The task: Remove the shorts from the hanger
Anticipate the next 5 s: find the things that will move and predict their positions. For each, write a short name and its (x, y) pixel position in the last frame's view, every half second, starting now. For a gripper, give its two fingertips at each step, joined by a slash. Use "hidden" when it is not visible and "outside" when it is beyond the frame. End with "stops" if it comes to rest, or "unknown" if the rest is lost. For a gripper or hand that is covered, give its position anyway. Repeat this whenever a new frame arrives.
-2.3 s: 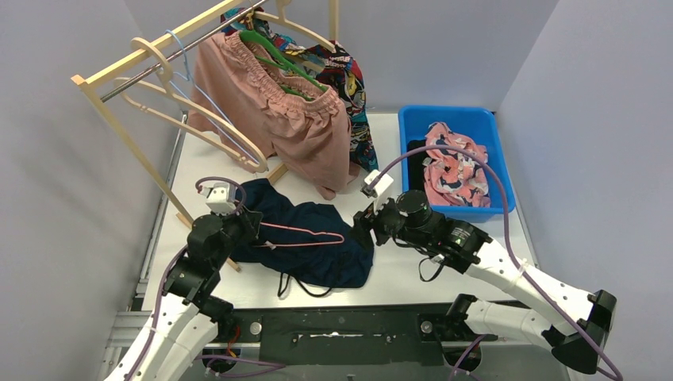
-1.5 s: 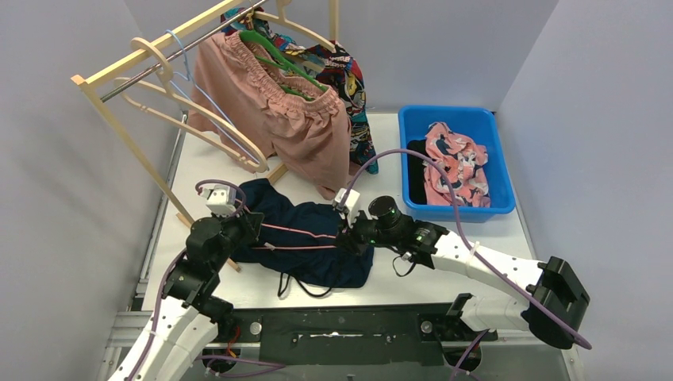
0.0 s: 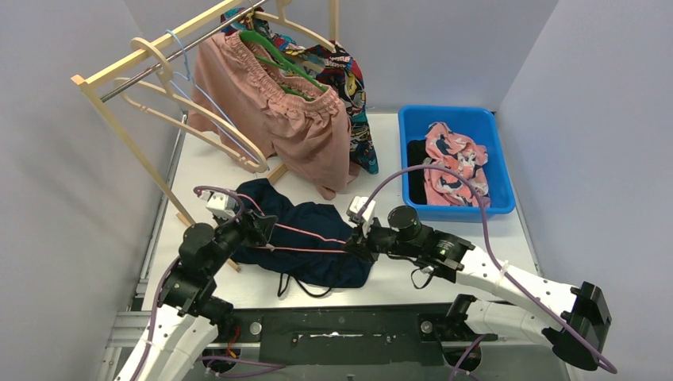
pink wire hanger: (294, 238) (300, 222) (305, 216) (313, 204) (314, 186) (307, 168) (299, 148) (281, 116) (249, 86) (233, 91) (240, 93)
robot's left gripper: (257, 211)/(275, 215) (257, 206)/(278, 215) (235, 201)/(259, 206) (242, 202)/(267, 208) (245, 207)/(269, 209) (238, 210)/(261, 209) (231, 207)/(255, 205) stops
robot's right gripper: (344, 244)/(344, 244) (356, 233)/(356, 233) (363, 233)/(363, 233) (368, 227)/(368, 227) (372, 207)/(372, 207) (354, 195)/(355, 194) (342, 184)/(343, 183) (341, 154)/(342, 153) (309, 116)/(309, 116) (287, 155)/(306, 136) (320, 228)/(336, 206)

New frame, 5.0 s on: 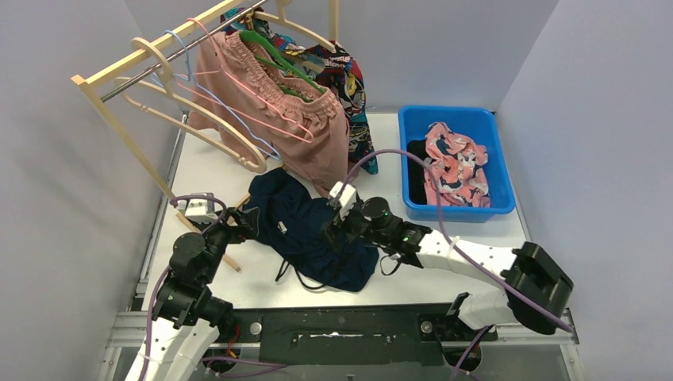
navy shorts: (313, 235) (312, 233) (314, 226) (323, 226) (324, 230) (324, 231) (330, 235) (344, 241) (361, 232) (380, 216) (410, 179)
pink wire hanger: (241, 93) (225, 93) (239, 93) stops
robot's right gripper: (320, 232)/(336, 209) (287, 254)/(296, 226) (295, 245)/(301, 231) (317, 238)/(318, 236) (328, 244)/(331, 238) (320, 245)/(331, 223) (328, 249)/(330, 246) (341, 232)/(342, 229) (365, 207)/(367, 205) (393, 185)/(395, 185) (425, 145)/(428, 145)

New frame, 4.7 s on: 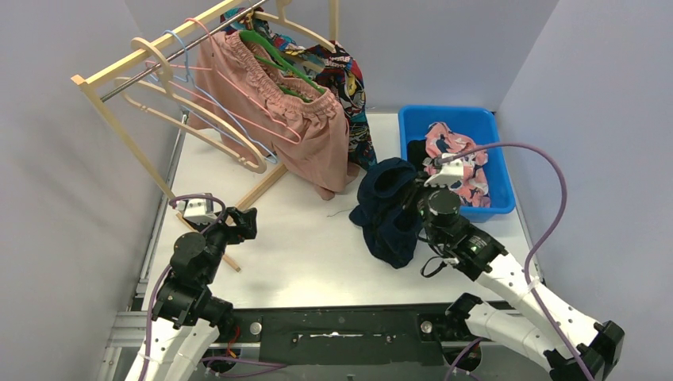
navy shorts: (389, 211) (427, 152) (457, 113) (452, 156) (454, 168) (455, 170) (456, 172) (460, 179) (463, 181) stops
robot's right gripper: (406, 180)/(409, 180) (450, 97)/(454, 98) (499, 35)/(503, 36) (452, 187)/(455, 188) (476, 172)/(484, 176) (472, 154)/(499, 169) (440, 139)/(465, 149) (446, 169)/(472, 178) (448, 147)/(473, 160) (396, 167)/(418, 162) (341, 191)/(368, 173)

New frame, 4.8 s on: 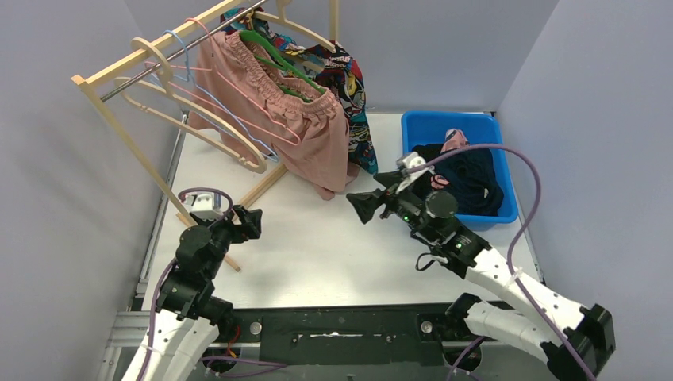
pink shorts: (278, 114) (278, 114) (278, 114) (278, 114) (278, 114) (276, 113) (267, 110) (261, 103) (261, 101) (268, 99) (280, 106)
green hanger: (276, 67) (276, 67) (276, 67) (276, 67) (276, 67) (274, 66) (266, 65) (258, 62) (256, 60) (265, 53) (279, 54)
robot's right gripper: (350, 192)/(375, 175) (340, 179)/(369, 165) (336, 162)/(368, 148) (350, 135)/(381, 124) (345, 126)/(375, 110) (327, 113)/(347, 97) (298, 108)/(307, 98) (290, 107)/(298, 97) (295, 101)/(297, 99) (295, 87)/(297, 86) (306, 83)/(308, 81)

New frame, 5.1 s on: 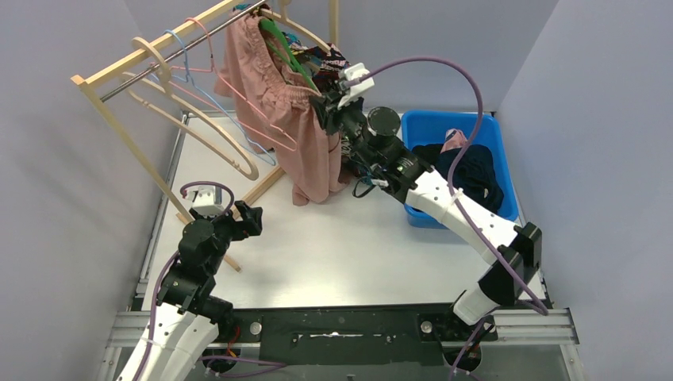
pink shorts: (285, 112) (297, 163) (309, 187) (309, 200) (305, 208) (303, 211) (302, 213) (302, 215) stops
green hanger: (283, 58) (298, 127) (314, 171) (315, 204) (307, 216) (299, 221) (296, 222) (294, 226) (292, 231) stops
robot's left gripper: (232, 209)/(259, 207) (232, 208)/(260, 207) (239, 204)/(265, 206) (253, 204)/(277, 212) (264, 201)/(284, 205) (272, 203)/(283, 203) (272, 197)/(276, 197) (272, 198)/(280, 200) (270, 204)/(270, 204) stops
robot's right gripper: (314, 95)/(316, 94) (332, 149)/(334, 148) (359, 194)/(360, 193) (357, 226)/(358, 225) (348, 235)/(349, 233) (340, 233)/(341, 231) (337, 236)/(338, 235) (335, 236)/(335, 234) (330, 239)/(338, 225) (337, 251)/(343, 237) (337, 246)/(338, 244)

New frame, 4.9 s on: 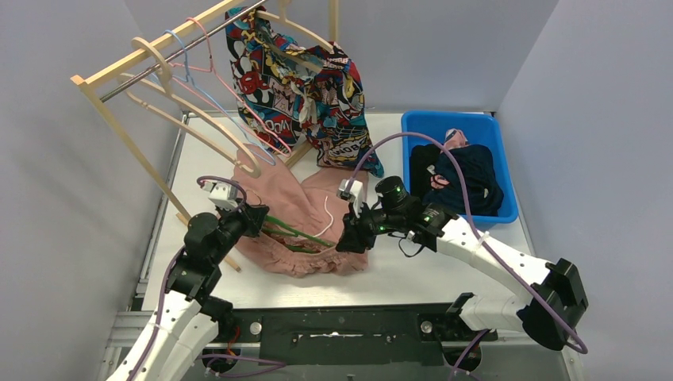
green hanger: (291, 235) (293, 229) (292, 230) (291, 230) (295, 229) (299, 227) (320, 218) (328, 213) (345, 198) (345, 184) (345, 175)
robot's left gripper: (266, 205)/(266, 205) (254, 202)/(254, 202) (248, 201)/(248, 201) (249, 202)/(249, 202) (253, 203)/(253, 203) (248, 202)/(262, 204) (255, 202)/(274, 207) (240, 200)/(261, 202) stops
robot's right gripper: (337, 247)/(339, 243) (354, 240)/(354, 239) (356, 250)/(356, 250) (342, 248)/(348, 234) (334, 244)/(336, 239) (341, 234)/(341, 233) (370, 229)/(370, 229) (384, 227)/(384, 226) (401, 209)/(402, 208) (416, 196)/(416, 196) (400, 180)/(400, 180)

